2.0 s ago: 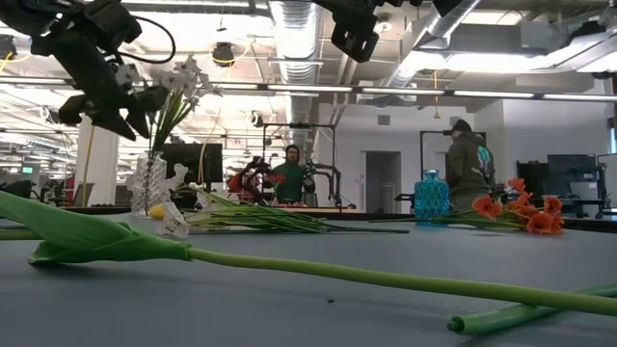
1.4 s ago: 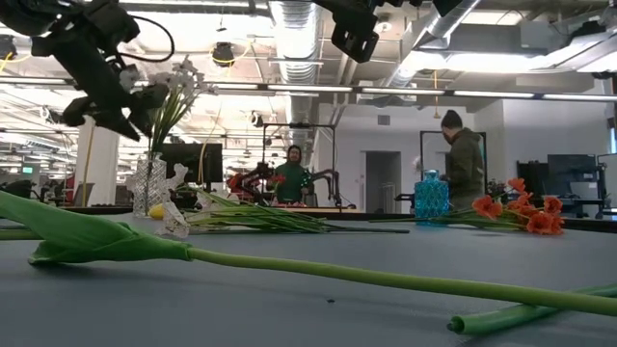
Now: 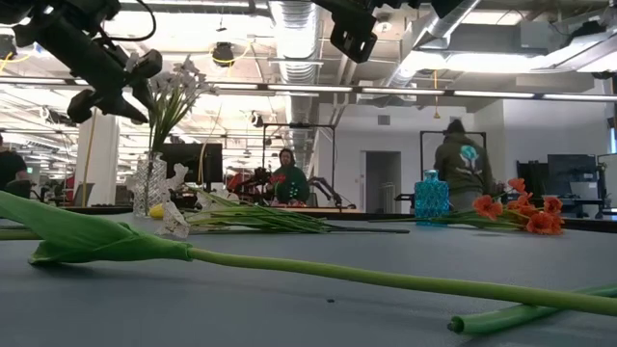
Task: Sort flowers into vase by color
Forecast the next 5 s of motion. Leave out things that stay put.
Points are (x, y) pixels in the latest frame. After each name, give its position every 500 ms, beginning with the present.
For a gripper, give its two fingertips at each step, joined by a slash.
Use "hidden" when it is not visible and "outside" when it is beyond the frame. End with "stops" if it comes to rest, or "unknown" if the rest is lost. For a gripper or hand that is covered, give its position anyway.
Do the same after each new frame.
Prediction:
robot's left gripper: (149, 120)/(159, 114) (137, 123)/(140, 122) (137, 121)/(137, 121) (138, 120)/(138, 120) (140, 129)/(140, 129) (148, 127)/(148, 127) (146, 130)/(146, 130) (142, 133)/(142, 133) (142, 142)/(142, 142) stops
robot's right gripper: outside/(317, 1) outside/(317, 1) outside/(316, 5) outside/(316, 5) outside outside/(208, 17) (154, 21)/(168, 43) (146, 52)/(165, 69) (138, 70)/(159, 85) (136, 77)/(157, 91) (132, 76)/(149, 88)

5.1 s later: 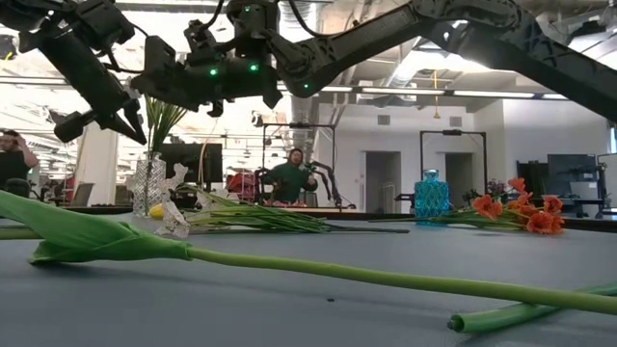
robot's left gripper: (146, 143)/(146, 143) (146, 143)/(146, 143) (145, 143)/(145, 143) (144, 141)/(144, 141) (144, 141)/(144, 141) (144, 141)/(144, 141) (144, 133)/(144, 133) (138, 117)/(138, 117) (138, 87)/(138, 87) (167, 81)/(167, 81) (147, 93)/(147, 93)
robot's right gripper: (137, 79)/(154, 89) (142, 73)/(156, 82) (134, 85)/(148, 94) (132, 86)/(146, 93) (140, 79)/(155, 86) (146, 83)/(149, 84) (159, 98)/(159, 98) (157, 97)/(161, 99) (226, 91)/(226, 94) (336, 49)/(336, 50) (379, 10)/(378, 13)

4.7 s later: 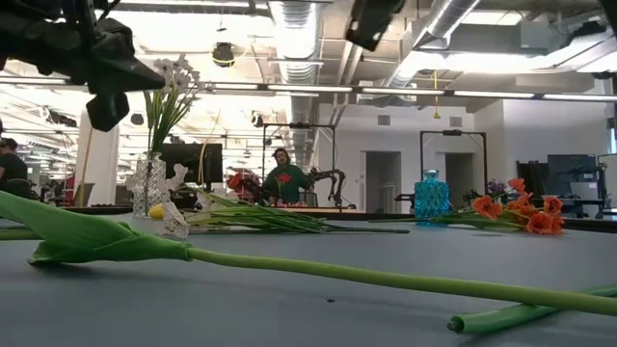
pale blue-white tulip: (231, 259) (231, 259) (231, 259) (231, 259) (235, 258) (237, 258) (239, 182) (270, 39) (323, 2) hidden hidden
green flower stem: (532, 312) (532, 312) (532, 312) (532, 312) (531, 310) (532, 310) (534, 303) (529, 289) stops
robot's left gripper: (164, 86)/(164, 86) (129, 102)/(129, 102) (86, 128)/(86, 128) (74, 139)/(74, 139) (67, 142)/(67, 142) (71, 144)/(71, 144) (86, 138)/(86, 138) (128, 98)/(128, 98) (185, 57)/(185, 57) (238, 2)/outside outside
robot's right gripper: (365, 38)/(364, 40) outside (395, 38)/(399, 61) (278, 170)/(323, 220) (283, 237)/(311, 253) (349, 313)/(364, 313) (392, 313)/(392, 312) (365, 61)/(365, 61) outside outside outside

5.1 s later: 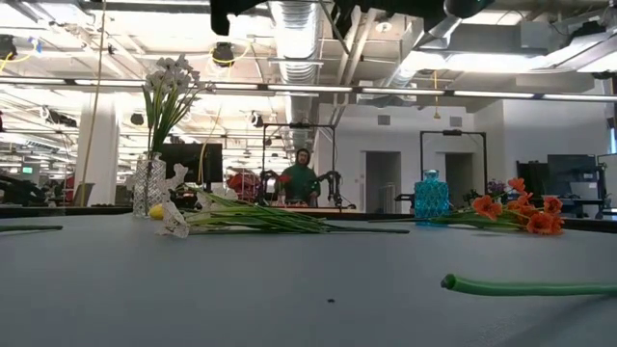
pale blue-white tulip: hidden hidden hidden hidden hidden (142, 22) (129, 42) (143, 52) (148, 62) (151, 74) (151, 91)
robot's left gripper: outside outside outside outside outside (145, 35)/(145, 35) (132, 46)/(132, 46) (144, 49)/(144, 49) (145, 65)/(145, 65) (153, 72)/(153, 72) (148, 99)/(148, 99)
robot's right gripper: outside outside outside outside outside outside/(295, 4) outside/(296, 7) outside/(296, 11) outside/(298, 21) stops

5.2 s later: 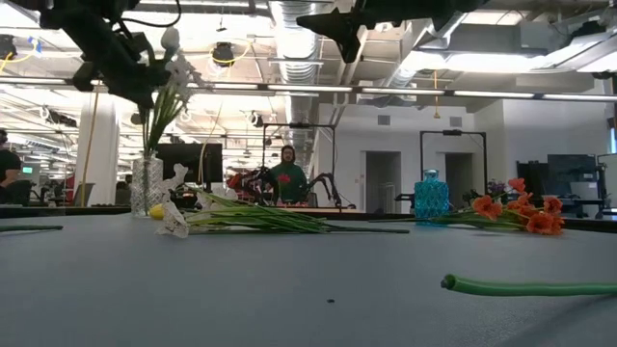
pale blue-white tulip: (151, 98) (151, 110) (149, 113) stops
white flower bunch: (253, 216) (253, 216) (253, 216) (253, 216) (253, 216) (253, 216) (256, 216) (271, 185) (278, 116) (284, 222) (283, 223)
robot's left gripper: (152, 106)/(152, 106) (153, 121)/(153, 121) (147, 113)/(154, 113) (144, 113)/(152, 107) (165, 81)/(169, 69) (207, 83)/(209, 73) (220, 100)/(222, 90) (213, 80)/(215, 69) (206, 50)/(209, 39) (206, 50)/(209, 38) (205, 44)/(205, 31)
robot's right gripper: outside/(299, 22) outside/(298, 20) outside/(298, 20) outside/(298, 18) (337, 47)/(328, 73) (351, 134)/(344, 145) (347, 237)/(344, 239) (355, 212)/(355, 213) (347, 2)/(347, 3) (334, 65)/(334, 70) (305, 147)/(312, 163)

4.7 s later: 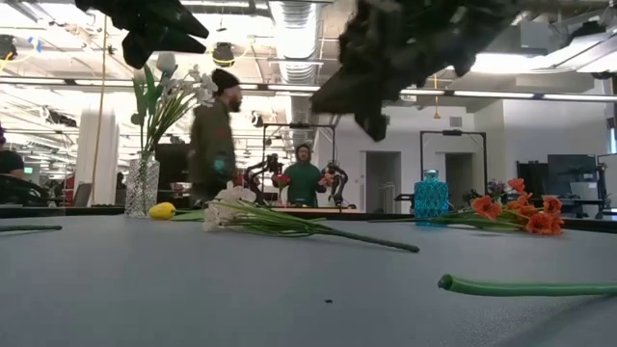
white flower bunch: (283, 223) (283, 223) (283, 222) (285, 151) (288, 42) (288, 2) (285, 4) (282, 5) (279, 4) (274, 3) (271, 3)
robot's left gripper: (206, 49)/(209, 37) (204, 41)/(202, 27) (193, 36)/(186, 20) (195, 34)/(188, 18) (210, 20)/(207, 0) outside outside outside outside outside outside
robot's right gripper: (313, 102)/(315, 111) (300, 174)/(313, 187) (308, 254)/(326, 258) (314, 173)/(315, 174) (297, 35)/(298, 37) outside outside outside outside outside outside

